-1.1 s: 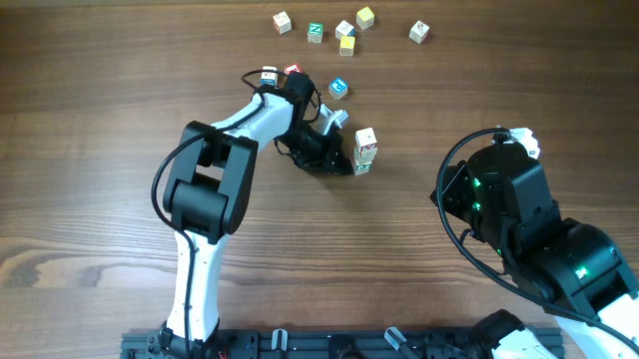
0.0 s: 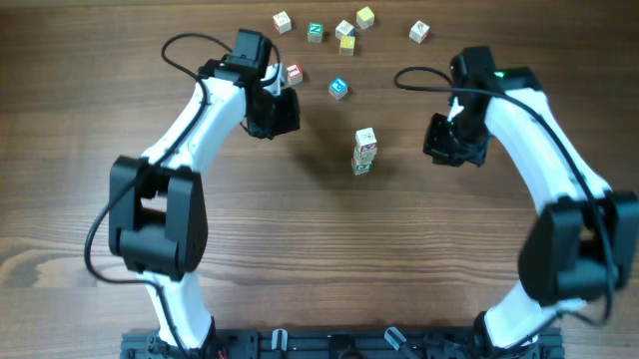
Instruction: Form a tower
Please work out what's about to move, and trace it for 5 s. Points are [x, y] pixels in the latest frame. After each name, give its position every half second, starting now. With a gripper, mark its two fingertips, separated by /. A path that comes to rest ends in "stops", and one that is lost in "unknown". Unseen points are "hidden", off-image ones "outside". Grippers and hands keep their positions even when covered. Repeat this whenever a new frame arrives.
robot's left gripper: [299, 127]/[299, 127] [311, 143]/[311, 143] [311, 142]/[311, 142] [322, 135]/[322, 134] [313, 134]/[313, 134] [287, 119]/[293, 119] [259, 121]/[322, 127] [260, 121]/[323, 128] [253, 126]/[314, 140] [207, 170]/[260, 187] [203, 186]/[256, 202]
robot's right gripper: [434, 160]/[435, 160] [420, 142]/[420, 142] [402, 132]/[403, 132] [394, 135]/[394, 135] [404, 132]/[404, 132] [477, 91]/[502, 91] [493, 117]/[566, 122] [503, 109]/[581, 111] [502, 161]/[571, 162] [484, 177]/[537, 182] [478, 180]/[531, 184]

